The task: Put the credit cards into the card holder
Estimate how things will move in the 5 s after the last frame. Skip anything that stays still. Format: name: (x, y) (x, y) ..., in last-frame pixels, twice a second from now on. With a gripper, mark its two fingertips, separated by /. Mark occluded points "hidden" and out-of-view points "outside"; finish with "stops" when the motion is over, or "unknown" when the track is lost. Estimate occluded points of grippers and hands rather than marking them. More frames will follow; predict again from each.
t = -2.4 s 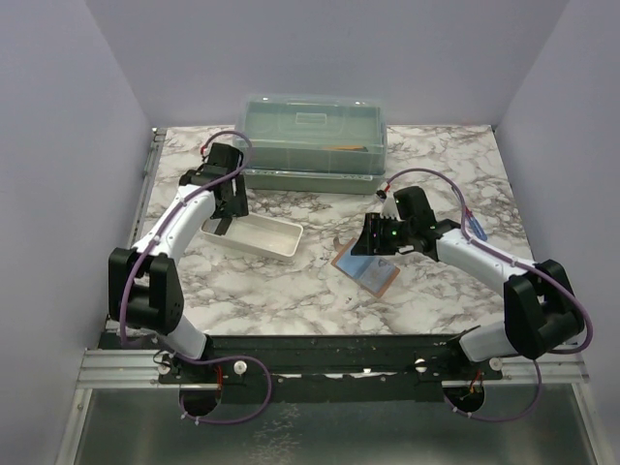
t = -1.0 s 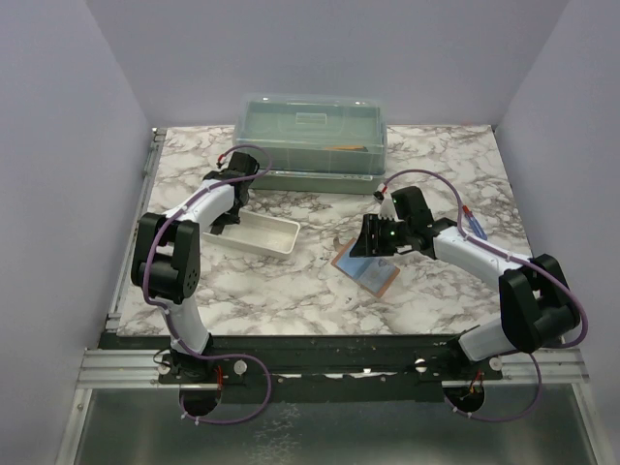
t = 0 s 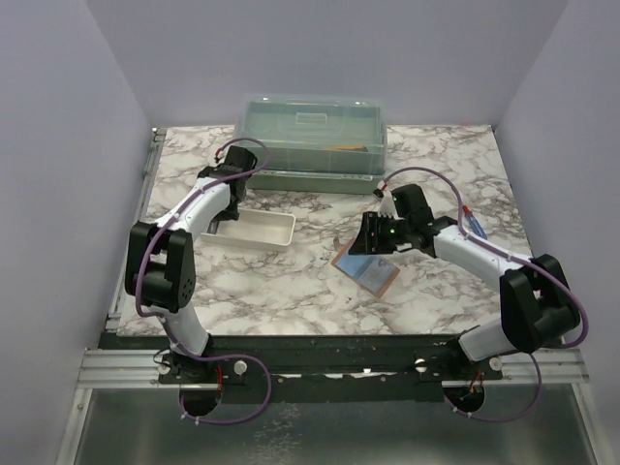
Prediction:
black credit card: (214, 225) (214, 225) (211, 226) (209, 226) (207, 225) (258, 199) (336, 227) (351, 246) (365, 265) (370, 282) (370, 278)
robot's left gripper: (214, 219)/(214, 219) (213, 220)/(213, 220) (210, 223)/(211, 223) (206, 222)/(208, 222) (207, 220)/(208, 220) (257, 200)/(257, 200) (329, 227)/(329, 227) (339, 250)/(339, 250) (344, 252)/(350, 249) (359, 249)/(359, 249) (349, 251)/(349, 251)
robot's right gripper: (349, 252)/(360, 252) (349, 252)/(360, 252) (349, 252)/(360, 253) (349, 253)/(360, 253) (348, 250)/(359, 250) (344, 249)/(356, 250) (347, 256)/(354, 260) (353, 247)/(355, 249) (371, 263)/(371, 263) (376, 278)/(376, 278) (375, 270)/(375, 270)

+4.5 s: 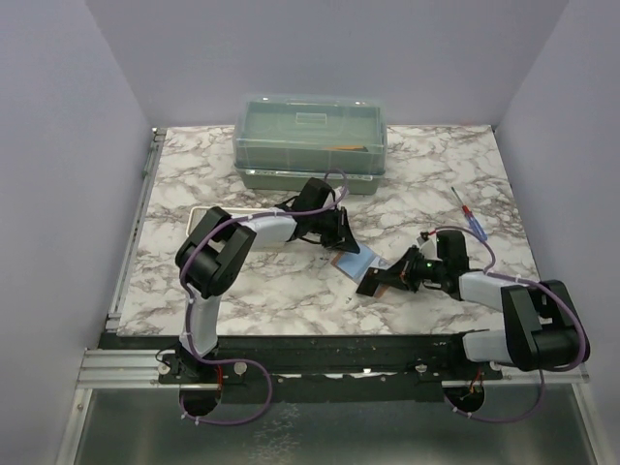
black credit card: (370, 282) (370, 278) (369, 273) (370, 272) (369, 274) (369, 273) (368, 270) (366, 267) (364, 265) stops
robot's left gripper: (359, 250)/(359, 250) (349, 251)/(349, 251) (349, 251)/(349, 251) (349, 252)/(349, 252) (349, 251)/(349, 251) (349, 251)/(349, 251) (349, 252)/(349, 252) (348, 253)/(348, 253) (346, 255)/(347, 255) (341, 255)/(342, 255) (341, 255)/(341, 255)
robot's right gripper: (376, 278)/(376, 278) (375, 270)/(375, 270) (376, 269)/(376, 269) (376, 267)/(376, 267) (376, 272)/(376, 272) (375, 267)/(375, 267) (376, 264)/(376, 264) (373, 264)/(373, 264) (370, 261)/(370, 262) (367, 256)/(372, 263) (369, 265)/(372, 269)

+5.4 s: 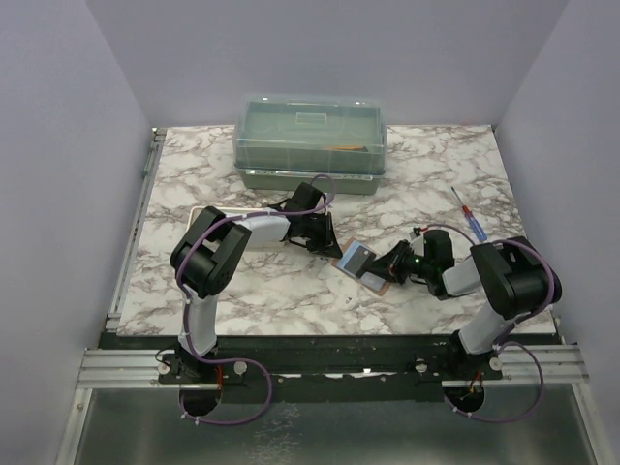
black credit card: (359, 262) (356, 259) (356, 258) (355, 257) (355, 257) (355, 257) (357, 257) (362, 259) (367, 262) (372, 267) (377, 270)
robot's left gripper: (341, 255)/(341, 255) (341, 255)/(341, 255) (338, 257)/(338, 256) (339, 257)/(341, 257) (346, 255)/(351, 254) (343, 255)/(353, 253) (343, 252)/(353, 250) (348, 257)/(357, 255) (373, 267)/(382, 267) (305, 223)/(320, 220) (194, 217)/(224, 211)
robot's right gripper: (365, 267)/(366, 268) (362, 264)/(364, 267) (367, 266)/(368, 266) (365, 265)/(365, 265) (364, 264)/(364, 264) (364, 263)/(364, 263) (364, 262)/(364, 262) (364, 262)/(364, 263) (393, 244)/(398, 247) (391, 235)/(400, 238) (375, 240)/(383, 242)

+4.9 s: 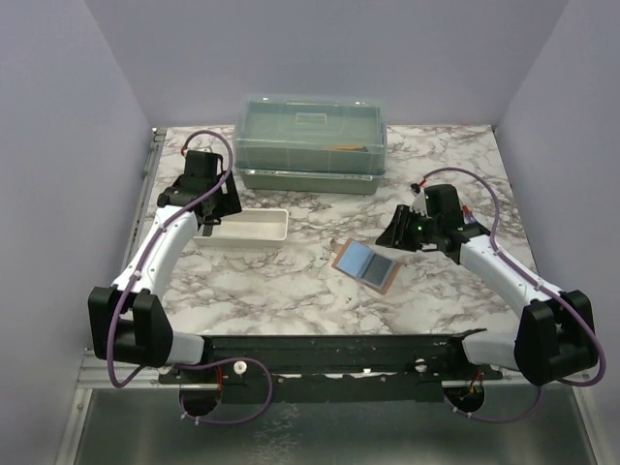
white rectangular tray: (239, 227) (239, 227) (239, 227) (237, 227) (234, 228) (234, 228) (234, 228) (234, 228) (231, 227) stops
black credit card: (208, 224) (208, 224) (208, 224) (205, 225) (202, 226) (201, 226) (201, 226) (201, 226) (198, 226) stops
robot's left gripper: (205, 215)/(235, 208) (188, 221)/(216, 219) (182, 226)/(205, 226) (185, 225)/(201, 225) (192, 225)/(196, 225) (193, 225)/(196, 225) (190, 228)/(203, 228) (190, 229)/(200, 229) (192, 228)/(195, 228) (195, 224)/(195, 224) (232, 204)/(232, 204)

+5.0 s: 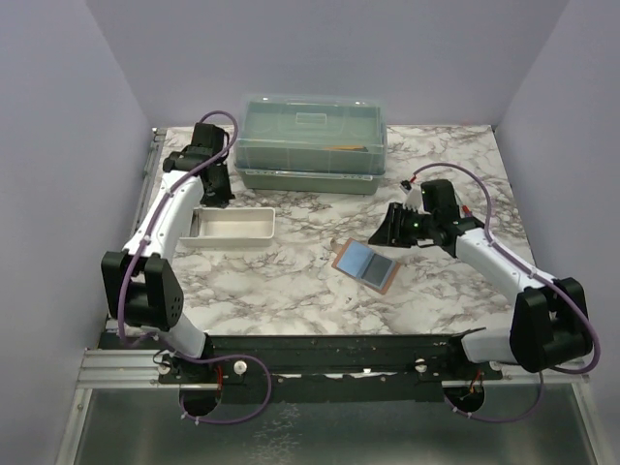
black credit card: (196, 225) (196, 225) hidden (196, 225) (196, 225) (196, 225) (276, 199) (341, 246) (355, 258) (359, 264) (356, 264)
robot's left gripper: (226, 205)/(226, 205) (351, 242)/(351, 242) (291, 212)/(304, 210) (188, 216)/(218, 212) (186, 221)/(201, 219) (197, 221)/(197, 221) (273, 204)/(273, 204) (345, 253)/(345, 253) (353, 272)/(353, 272) (354, 265)/(354, 265) (350, 266)/(350, 266)
robot's right gripper: (370, 241)/(377, 242) (378, 268)/(378, 268) (379, 264)/(379, 264) (378, 258)/(378, 258) (378, 255)/(378, 255) (378, 254)/(378, 254) (374, 260)/(374, 260) (378, 265)/(378, 265) (379, 265)/(379, 265) stops

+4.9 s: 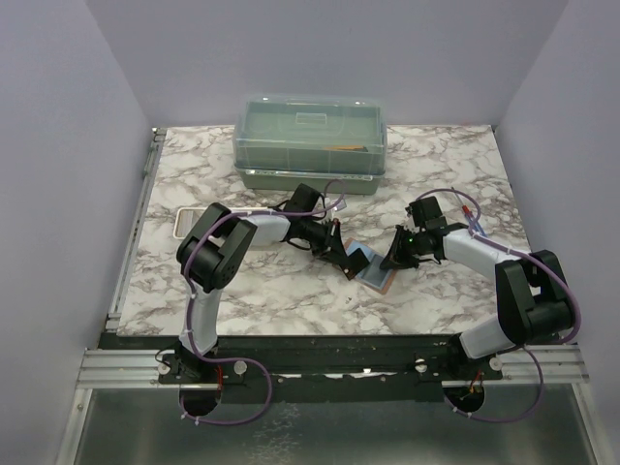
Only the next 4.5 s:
robot's left gripper: (351, 265)/(351, 265) (351, 267)/(351, 267) (358, 264)/(358, 264) (361, 263)/(361, 263) (362, 266)/(362, 266) (363, 268)/(363, 268) (364, 270)/(367, 269) (363, 270)/(374, 269) (365, 272)/(381, 277) (357, 268)/(375, 272)

